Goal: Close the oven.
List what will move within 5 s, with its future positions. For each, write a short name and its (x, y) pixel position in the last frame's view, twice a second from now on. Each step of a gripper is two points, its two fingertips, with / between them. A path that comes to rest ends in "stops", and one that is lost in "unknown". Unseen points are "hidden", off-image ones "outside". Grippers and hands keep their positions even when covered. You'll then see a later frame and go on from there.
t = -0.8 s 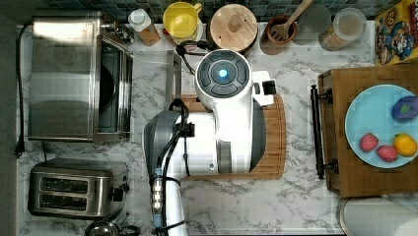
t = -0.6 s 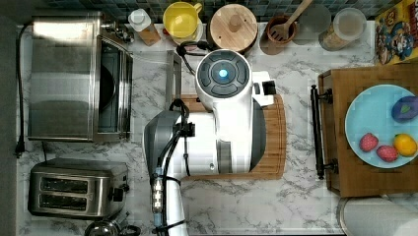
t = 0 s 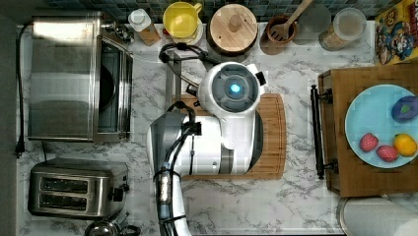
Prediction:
gripper: (210, 99)/(205, 96) (188, 97)/(182, 96) (189, 93)/(184, 92) (198, 96)/(194, 95) (198, 101)/(194, 100) (193, 105)/(189, 105) (181, 106)/(177, 105) (179, 104)/(176, 104) (179, 104)/(175, 103) (176, 102)/(171, 101) (166, 98)/(162, 98)

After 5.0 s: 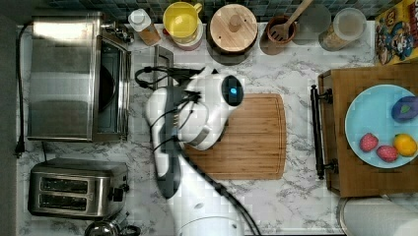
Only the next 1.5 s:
glass oven door with metal handle: (148, 95) (137, 92) (114, 91) (110, 91)
gripper: (166, 98)/(162, 98) (149, 92)/(144, 93) (114, 92)/(109, 94) (91, 99)/(86, 101)

